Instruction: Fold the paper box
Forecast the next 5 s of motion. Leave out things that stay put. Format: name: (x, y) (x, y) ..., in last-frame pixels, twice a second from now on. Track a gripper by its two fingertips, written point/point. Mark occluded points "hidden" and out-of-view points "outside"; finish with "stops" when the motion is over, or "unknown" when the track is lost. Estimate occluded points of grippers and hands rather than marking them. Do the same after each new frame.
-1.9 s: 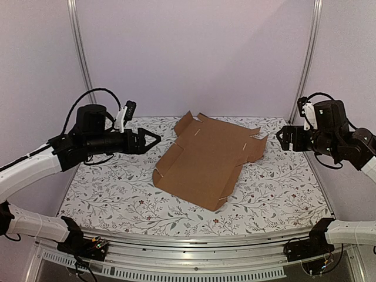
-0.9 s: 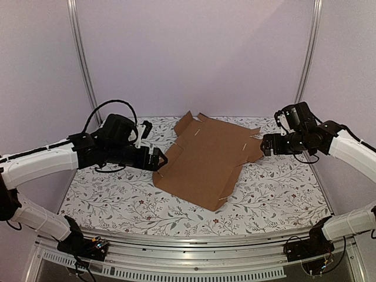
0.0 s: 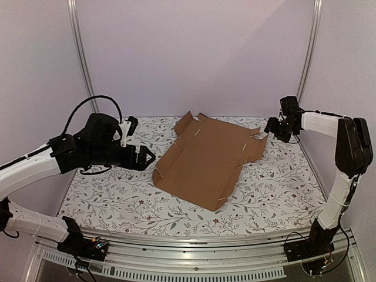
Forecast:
brown cardboard box blank: (206, 160) (206, 160) (206, 160) (209, 165) (208, 168) (206, 162) (208, 157) (209, 155) (211, 156) stops
robot's left gripper: (133, 154)/(155, 158) (129, 156)/(151, 160) (126, 154)/(149, 158) (121, 152)/(145, 156) (121, 142)/(145, 145) (121, 139)/(145, 142) (127, 138)/(145, 137) (138, 131)/(148, 128) (147, 122)/(153, 120) (151, 118)/(153, 118) (150, 117)/(150, 117)
robot's right gripper: (266, 130)/(278, 136) (263, 135)/(271, 140) (266, 138)/(266, 138) (266, 137)/(266, 137) (265, 127)/(265, 127) (267, 117)/(267, 117) (272, 114)/(272, 114) (280, 113)/(280, 113) (285, 114)/(285, 114) (286, 118)/(286, 118) (285, 118)/(287, 116)

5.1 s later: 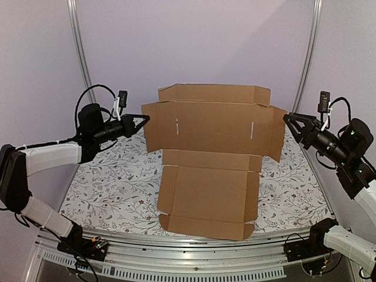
brown cardboard box blank: (212, 157) (210, 158) (211, 162) (213, 166) (213, 167) (216, 170) (216, 172) stops
robot's left gripper: (148, 118)/(149, 118) (151, 127)/(151, 127) (157, 139)/(157, 139) (156, 143)/(156, 143) (159, 150)/(159, 150) stops
robot's right gripper: (285, 116)/(289, 115) (282, 113)/(291, 108) (250, 126)/(260, 114) (233, 126)/(243, 109) (223, 125)/(231, 105) (225, 121)/(230, 102) (227, 125)/(228, 109) (226, 120)/(227, 110) (228, 123)/(228, 118) (229, 126)/(229, 124) (229, 126)/(229, 126)

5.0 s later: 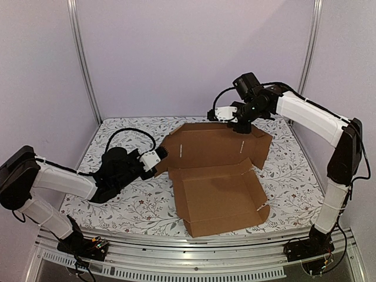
brown cardboard box blank: (216, 173) (212, 170) (207, 166) (200, 167) (199, 176) (198, 177) (198, 178) (197, 177) (196, 175) stops
robot's left gripper: (159, 152)/(159, 153) (152, 149)/(159, 158) (140, 131)/(154, 142) (144, 120)/(155, 126) (165, 101)/(166, 101) (172, 102)/(172, 102) (169, 107)/(169, 107) (169, 115)/(169, 115) (169, 118)/(170, 118) (175, 119)/(175, 120) (181, 122)/(181, 122)
robot's right gripper: (229, 126)/(229, 126) (231, 124)/(231, 124) (237, 125)/(237, 125) (238, 134)/(238, 134) (237, 141)/(237, 141) (235, 143)/(235, 143) (234, 143)/(234, 142) (232, 140)/(232, 140) (230, 137)/(230, 136) (230, 137)/(230, 137) (227, 138)/(227, 138)

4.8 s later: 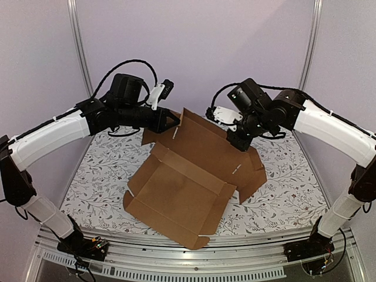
brown cardboard box blank: (194, 176) (191, 176) (190, 176) (192, 175) (194, 172) (194, 166) (191, 165) (188, 163) (188, 162) (188, 162) (189, 159)
robot's left gripper: (179, 122)/(179, 122) (186, 122)/(186, 122) (192, 118)/(192, 119) (178, 127)/(178, 127) (153, 144)/(158, 146) (138, 143)/(144, 144) (127, 125)/(133, 125) (135, 126)/(139, 125) (146, 128)/(149, 128) (150, 130)/(152, 130) (152, 132)/(154, 132)
robot's right gripper: (229, 138)/(229, 138) (226, 141)/(226, 141) (226, 142)/(226, 141) (229, 139)/(229, 139) (234, 135)/(234, 135) (241, 131)/(241, 131) (245, 137)/(245, 137) (250, 138)/(250, 138) (250, 136)/(250, 136) (248, 133)/(248, 133) (247, 132)/(248, 132)

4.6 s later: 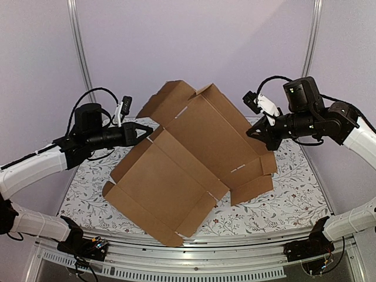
brown cardboard box blank: (188, 162) (189, 158) (191, 155) (191, 153) (188, 150) (188, 146) (189, 140) (190, 139) stops
robot's left gripper: (150, 130)/(152, 130) (153, 132)/(155, 132) (156, 132)/(159, 132) (151, 130)/(157, 130) (151, 124)/(160, 123) (148, 119)/(155, 117) (149, 120)/(154, 117) (153, 114)/(156, 111) (156, 110)/(159, 108) (158, 106)/(161, 104) (160, 103)/(163, 101)

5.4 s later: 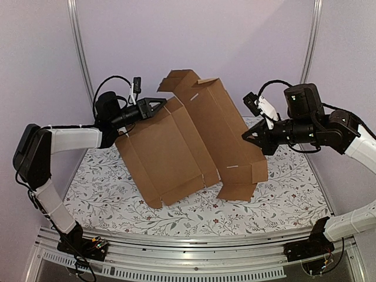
brown cardboard box blank: (191, 139) (191, 141) (192, 146) (196, 151) (200, 153) (203, 156) (200, 162) (200, 171) (205, 178) (208, 182) (209, 184)
robot's left gripper: (163, 101)/(165, 101) (166, 107)/(168, 107) (173, 113)/(175, 113) (178, 125)/(180, 125) (178, 129)/(181, 129) (184, 132)/(187, 132) (178, 127)/(180, 126) (156, 139)/(160, 138) (137, 146)/(141, 145) (139, 151)/(143, 150) (153, 148)/(156, 147)
robot's right gripper: (243, 137)/(243, 137) (241, 137)/(241, 137) (241, 140)/(241, 140) (242, 143)/(242, 143) (242, 145)/(242, 145) (245, 147)/(245, 147) (247, 147)/(247, 147) (242, 140)/(242, 139) (236, 135)/(236, 134) (232, 138)/(232, 138) (231, 137)/(231, 137)

